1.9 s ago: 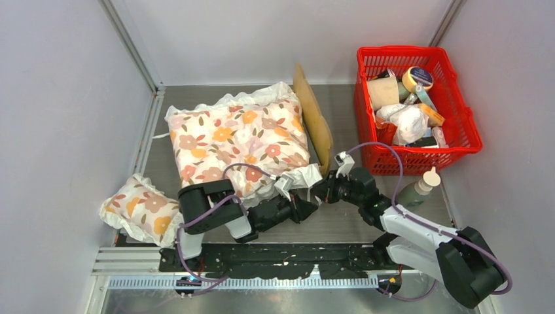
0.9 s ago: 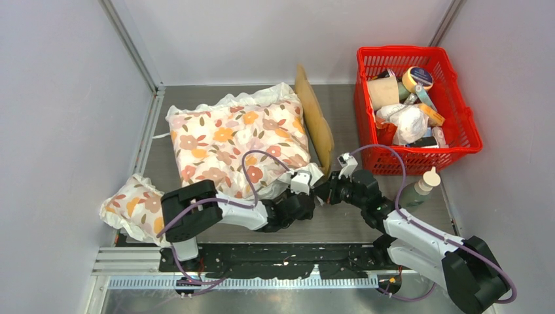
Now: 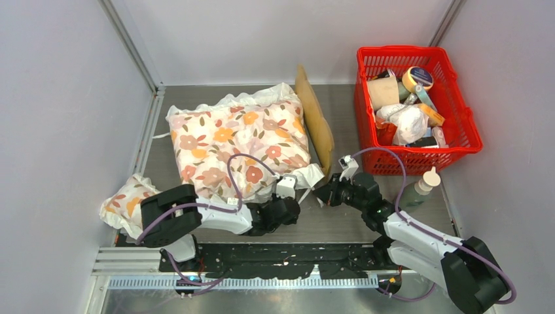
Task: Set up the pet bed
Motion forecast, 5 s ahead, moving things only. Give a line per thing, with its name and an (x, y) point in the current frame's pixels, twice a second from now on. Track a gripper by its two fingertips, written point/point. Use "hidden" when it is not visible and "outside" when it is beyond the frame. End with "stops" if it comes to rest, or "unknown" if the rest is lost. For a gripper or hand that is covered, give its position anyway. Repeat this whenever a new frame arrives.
robot's left gripper: (296, 208)/(296, 208) (302, 200)/(302, 200) (304, 186)/(304, 186) (314, 180)/(315, 180) (319, 176)/(319, 176) (302, 200)/(308, 204) (308, 206)/(315, 212) (305, 205)/(313, 210) (300, 199)/(308, 204) (304, 202)/(306, 204) (295, 210)/(295, 210)

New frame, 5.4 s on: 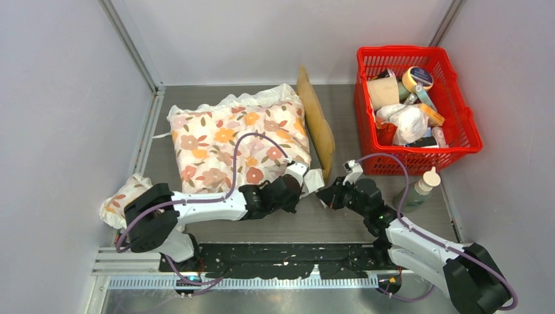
robot's left gripper: (298, 199)/(298, 199) (308, 188)/(308, 188) (305, 189)/(305, 189) (305, 192)/(305, 192) (306, 195)/(306, 195) (304, 192)/(304, 192) (301, 192)/(301, 192) (303, 194)/(303, 194) (304, 194)/(304, 194) (305, 192)/(305, 192) (304, 188)/(306, 189)
robot's right gripper: (318, 194)/(318, 194) (317, 195)/(317, 195) (317, 196)/(318, 196) (320, 193)/(325, 193) (314, 190)/(322, 183) (308, 200)/(315, 190) (307, 197)/(311, 186) (307, 200)/(309, 189) (305, 190)/(305, 190) (305, 198)/(307, 188) (301, 193)/(301, 193)

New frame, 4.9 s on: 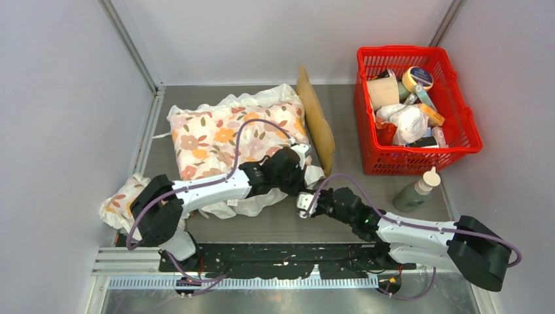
robot's left gripper: (305, 191)/(305, 191) (297, 175)/(305, 181) (297, 189)/(300, 195) (299, 194)/(304, 202) (302, 191)/(308, 199) (299, 191)/(305, 199) (301, 188)/(307, 196) (306, 190)/(306, 190) (307, 187)/(307, 188) (300, 195)/(300, 195) (297, 196)/(297, 196)
robot's right gripper: (304, 192)/(304, 190) (301, 194)/(301, 193) (300, 191)/(301, 191) (300, 192)/(301, 192) (303, 192)/(303, 192) (302, 193)/(302, 192) (303, 192)/(303, 192) (305, 190)/(307, 189) (320, 184)/(326, 184) (318, 188)/(324, 187) (310, 190)/(316, 189)

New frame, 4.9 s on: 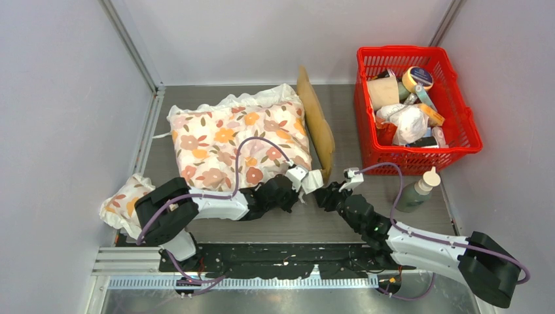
robot's right gripper: (313, 190)/(319, 189) (307, 190)/(313, 189) (305, 186)/(311, 185) (304, 184)/(307, 183) (305, 184)/(307, 184) (307, 184)/(314, 183) (302, 185)/(309, 184) (303, 182)/(303, 182) (302, 183)/(302, 183) (299, 187)/(302, 186) (307, 185)/(314, 185)

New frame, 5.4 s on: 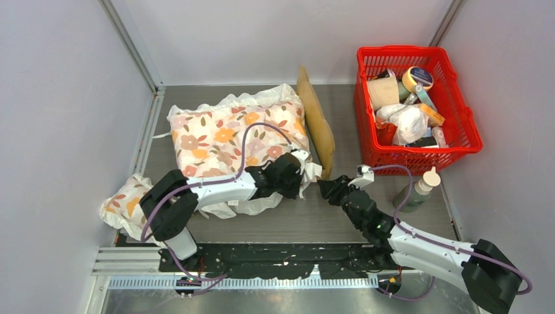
robot's left gripper: (298, 191)/(298, 191) (298, 191)/(298, 191) (300, 192)/(300, 192) (303, 194)/(303, 194) (304, 194)/(304, 194) (305, 194)/(305, 194) (306, 194)/(306, 194) (306, 194)/(306, 194) (302, 190)/(308, 192) (298, 191)/(304, 193) (310, 190)/(317, 192)
robot's right gripper: (320, 182)/(325, 184) (313, 181)/(321, 178) (317, 181)/(322, 173) (326, 186)/(328, 179) (317, 187)/(319, 178) (315, 187)/(316, 179) stops

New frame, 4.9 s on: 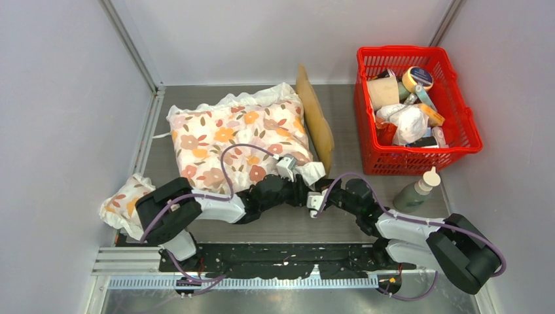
robot's left gripper: (310, 190)/(316, 192) (310, 193)/(317, 194) (308, 194)/(313, 194) (310, 193)/(316, 194) (314, 191)/(320, 191) (317, 191)/(321, 191) (319, 192)/(319, 192) (314, 194)/(314, 194) (309, 194)/(318, 197) (318, 192)/(325, 194) (320, 190)/(328, 191)
robot's right gripper: (314, 179)/(314, 179) (314, 179)/(314, 179) (314, 179)/(314, 178) (314, 179)/(314, 178) (314, 179)/(314, 178) (314, 179)/(314, 178) (318, 175)/(318, 174) (322, 173)/(323, 173) stops

